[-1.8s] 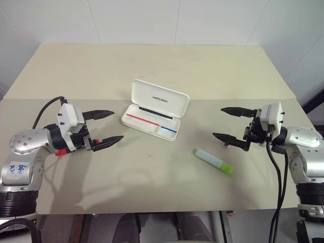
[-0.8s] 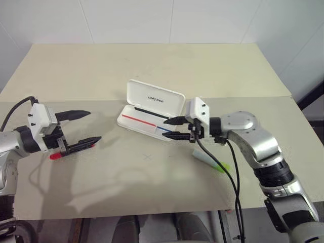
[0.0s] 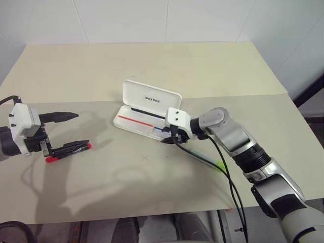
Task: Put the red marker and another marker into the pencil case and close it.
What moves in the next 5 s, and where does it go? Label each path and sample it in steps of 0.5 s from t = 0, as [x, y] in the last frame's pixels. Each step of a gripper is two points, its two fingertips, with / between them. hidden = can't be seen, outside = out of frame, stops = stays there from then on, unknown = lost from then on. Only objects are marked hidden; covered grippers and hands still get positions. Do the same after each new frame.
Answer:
white pencil case: [148, 110] [149, 115] [151, 123] [156, 134] [157, 134] [157, 134] [157, 134] [157, 134] [157, 134] [159, 132] [161, 132]
red and black marker: [69, 153] [69, 153] [69, 153] [70, 153] [71, 151] [72, 151] [72, 151] [71, 151] [71, 151] [75, 149] [91, 142]
left gripper: [79, 115]/[90, 141] [81, 111]/[92, 137] [85, 110]/[95, 136] [92, 113]/[101, 138] [96, 112]/[104, 137] [97, 111]/[105, 136] [91, 117]/[98, 141] [73, 131]/[78, 154] [65, 140]/[67, 163] [69, 148]/[69, 156] [85, 141]/[85, 147]
right gripper: [161, 130]/[160, 141] [165, 137]/[165, 145] [171, 147]/[171, 152] [178, 157]/[178, 161] [176, 154]/[176, 162] [176, 146]/[177, 157] [184, 131]/[185, 154] [192, 116]/[191, 147] [193, 113]/[189, 142] [193, 112]/[188, 141] [197, 113]/[193, 142]

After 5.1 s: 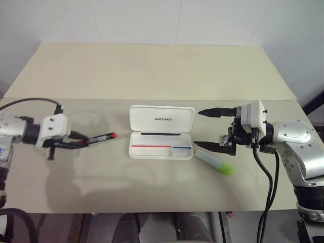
red and black marker: [95, 140] [142, 126] [160, 134] [161, 139] [161, 139] [163, 139] [161, 139] [158, 139] stops
pale marker with green cap: [214, 162] [214, 162] [214, 160] [214, 160] [214, 160] [215, 162] [213, 160] [210, 154] [210, 154] [209, 154] [206, 149]
left gripper: [89, 139]/[89, 145] [136, 127]/[136, 133] [153, 134]/[152, 140] [156, 132]/[154, 143] [172, 121]/[170, 147] [145, 120]/[143, 149] [131, 118]/[131, 147] [119, 117]/[120, 146] [119, 117]/[121, 145] [119, 119]/[121, 147] [118, 120]/[120, 148]
right gripper: [198, 113]/[194, 142] [206, 118]/[199, 145] [213, 125]/[205, 150] [215, 125]/[206, 150] [216, 125]/[207, 150] [231, 148]/[226, 171] [233, 160]/[229, 177] [228, 159]/[227, 162] [232, 160]/[231, 171] [227, 147]/[228, 161] [218, 143]/[218, 156]

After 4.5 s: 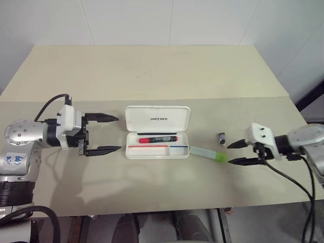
pale marker with green cap: [209, 154] [206, 149] [202, 145] [188, 143] [160, 150] [147, 154] [146, 152] [146, 153] [150, 152] stops
left gripper: [119, 119]/[121, 147] [118, 120]/[120, 148] [116, 121]/[118, 149] [113, 121]/[115, 149] [107, 124]/[112, 151] [103, 127]/[109, 154] [104, 125]/[109, 153] [104, 124]/[110, 151] [127, 117]/[130, 146] [138, 116]/[139, 144] [141, 118]/[141, 145]
right gripper: [227, 147]/[228, 161] [218, 143]/[218, 156] [209, 139]/[209, 151] [191, 138]/[191, 149] [163, 144]/[163, 156] [152, 149]/[151, 160] [149, 145]/[149, 157] [145, 134]/[146, 155] [183, 127]/[178, 148] [219, 126]/[204, 136] [225, 132]/[211, 136]

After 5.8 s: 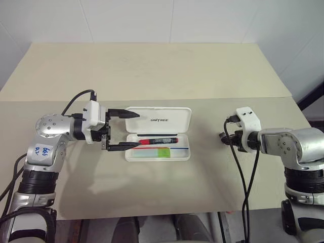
white pencil case: [158, 134] [158, 134] [158, 134] [158, 134] [158, 134] [158, 134] [158, 134] [158, 134] [159, 135] [161, 139] [162, 146]
small dark eraser: [224, 138] [208, 132] [188, 142] [179, 151] [178, 151] [178, 152] [178, 152] [178, 152] [179, 152] [181, 152] [182, 153]
left gripper: [140, 116]/[141, 144] [135, 115]/[138, 143] [131, 116]/[135, 144] [130, 115]/[134, 144] [129, 114]/[133, 143] [127, 115]/[130, 137] [123, 117]/[125, 128] [121, 114]/[121, 117] [126, 113]/[126, 115] [135, 123]/[135, 126] [150, 141]/[150, 144]
right gripper: [225, 137]/[221, 140] [210, 130]/[207, 136] [190, 139]/[188, 146] [180, 147]/[179, 154] [174, 133]/[174, 150] [179, 120]/[178, 144] [194, 113]/[191, 138] [205, 108]/[200, 134] [203, 110]/[198, 135] [202, 111]/[197, 136] [201, 113]/[195, 138]

